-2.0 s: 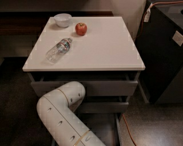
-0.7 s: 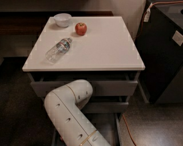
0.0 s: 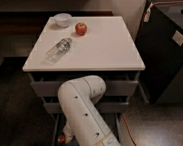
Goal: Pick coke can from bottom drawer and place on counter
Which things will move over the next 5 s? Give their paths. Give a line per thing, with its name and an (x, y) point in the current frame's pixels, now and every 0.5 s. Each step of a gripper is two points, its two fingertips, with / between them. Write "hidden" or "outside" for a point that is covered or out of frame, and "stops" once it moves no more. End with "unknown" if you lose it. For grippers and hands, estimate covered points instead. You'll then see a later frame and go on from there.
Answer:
red coke can: (62, 138) (63, 138) (64, 136) (66, 134) (68, 133) (70, 131) (71, 130) (72, 129) (72, 127) (72, 125) (71, 125)
robot gripper: (62, 135)/(65, 143) (62, 133)/(65, 143) (64, 131)/(67, 142) (66, 129)/(69, 141) (68, 127)/(70, 139) (69, 125)/(72, 138) (70, 125)/(73, 137) (70, 123)/(74, 135) (69, 121)/(76, 133) (68, 119)/(77, 130) (66, 119)/(77, 129)

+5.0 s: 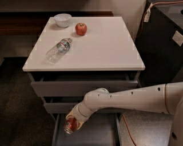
red coke can: (71, 125) (68, 127) (67, 128) (68, 126) (75, 115) (80, 106) (79, 101) (76, 99) (77, 95) (80, 90) (83, 86)
robot gripper: (66, 119)/(77, 129) (63, 121)/(76, 130) (61, 123)/(75, 131) (61, 120)/(77, 128) (67, 110)/(83, 117) (72, 102)/(88, 107) (71, 98)/(87, 102) (67, 96)/(84, 99) (67, 93)/(86, 95) (70, 89)/(89, 91) (73, 84)/(92, 87)

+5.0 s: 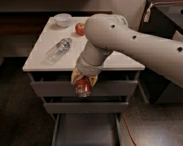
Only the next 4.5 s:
red coke can: (83, 86) (91, 76) (99, 63) (104, 51) (104, 47) (103, 47) (102, 50) (100, 51) (97, 50) (94, 50)
robot gripper: (73, 84)/(92, 87) (79, 75)/(100, 78) (87, 62)/(108, 66) (93, 51)/(114, 55) (94, 47)/(113, 51) (94, 47)/(111, 51) (93, 49)/(110, 53) (92, 50)/(108, 54) (86, 46)/(105, 54) (81, 42)/(104, 54)

